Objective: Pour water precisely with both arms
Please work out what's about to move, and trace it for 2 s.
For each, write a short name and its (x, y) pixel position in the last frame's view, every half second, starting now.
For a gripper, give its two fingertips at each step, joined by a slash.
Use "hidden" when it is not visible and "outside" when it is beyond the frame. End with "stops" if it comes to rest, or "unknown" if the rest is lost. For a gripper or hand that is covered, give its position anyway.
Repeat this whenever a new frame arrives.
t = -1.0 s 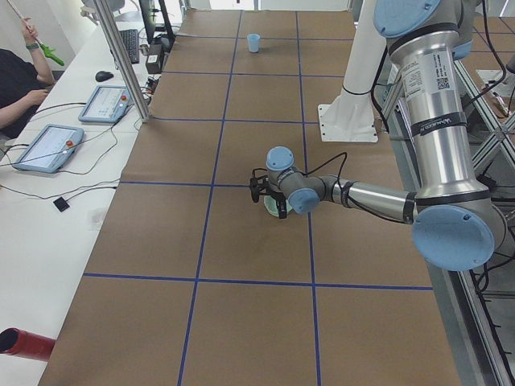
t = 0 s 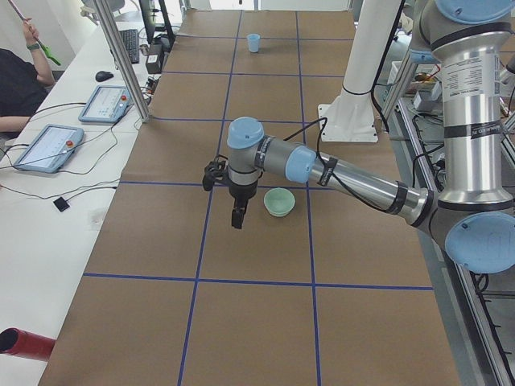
long thin reacher stick: (30, 31) (33, 32) (35, 35) (36, 38) (39, 40)
robot's left gripper: (237, 234)/(243, 210) (236, 254)/(238, 227) (236, 275)/(236, 247) (231, 275)/(231, 247) (224, 275)/(225, 246)
robot's right gripper: (242, 6)/outside (248, 6)/outside (250, 7)/(251, 1) stops

